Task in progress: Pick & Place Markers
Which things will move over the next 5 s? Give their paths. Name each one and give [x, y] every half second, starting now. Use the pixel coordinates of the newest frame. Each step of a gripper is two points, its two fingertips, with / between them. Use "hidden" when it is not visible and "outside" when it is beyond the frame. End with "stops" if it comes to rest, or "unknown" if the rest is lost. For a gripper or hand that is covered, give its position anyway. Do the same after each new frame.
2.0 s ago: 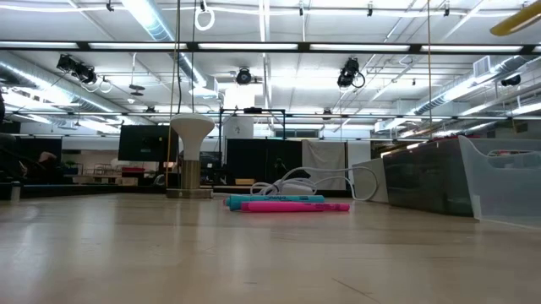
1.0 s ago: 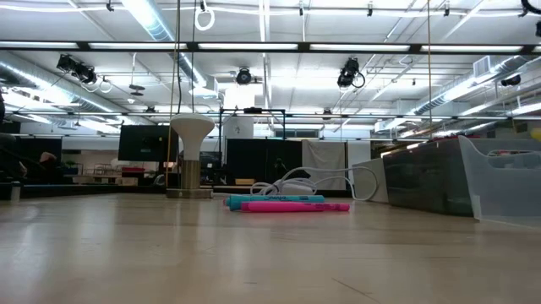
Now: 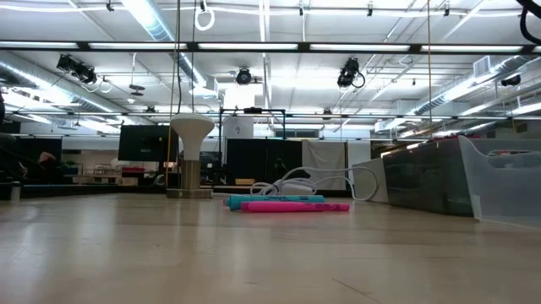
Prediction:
robot's left gripper: outside outside outside outside outside [234, 8]/outside [226, 55]/[238, 46] [215, 106]/[230, 102] [214, 145]/[235, 143] [220, 177]/[242, 177] [221, 199]/[244, 200]
robot's right gripper: outside outside [470, 43]/[479, 60] outside outside outside outside outside outside outside outside

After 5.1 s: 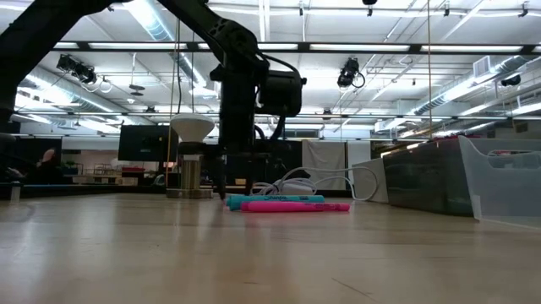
pink highlighter: [253, 201] [251, 200] [250, 157] [256, 90] hidden hidden hidden hidden hidden hidden hidden
robot's left gripper: [222, 200]/[244, 201] [233, 201]/[237, 201] [228, 170]/[230, 170] [251, 97]/[254, 96] [270, 6]/[272, 3] outside outside outside outside outside outside

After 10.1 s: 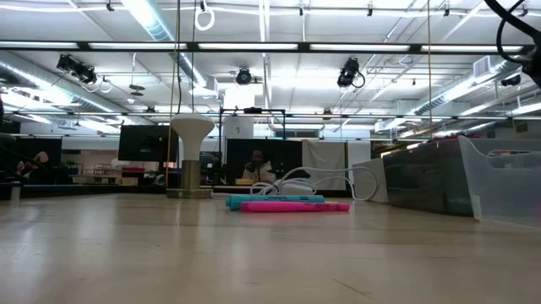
robot's left gripper: outside outside outside outside outside [268, 20]/[283, 1] [288, 98]/[307, 84] [299, 153]/[320, 141] [312, 189]/[333, 178] [310, 206]/[332, 195] [314, 208]/[338, 196]
robot's right gripper: outside [497, 55]/[512, 81] outside outside outside outside outside outside outside outside outside

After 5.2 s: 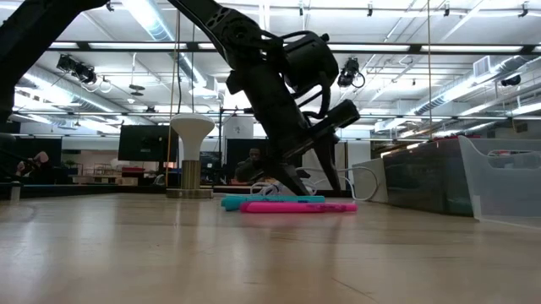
robot's left gripper: [314, 208]/[338, 196] [291, 194]/[305, 188] [285, 196]/[280, 197] [295, 201]/[288, 204] [282, 210]/[281, 210] [268, 173]/[268, 173] [255, 77]/[254, 78] [245, 1]/[243, 3] outside outside outside

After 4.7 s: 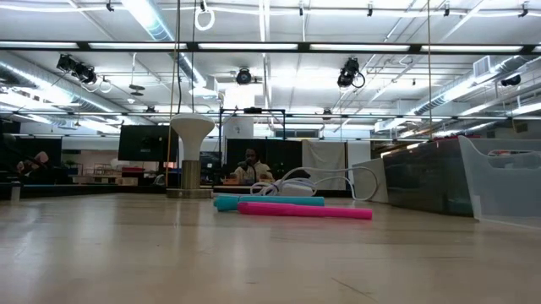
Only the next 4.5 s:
yellow highlighter: hidden hidden [337, 2] [378, 22] [446, 55] [514, 88] [530, 141] [531, 199] [528, 214] [527, 215]

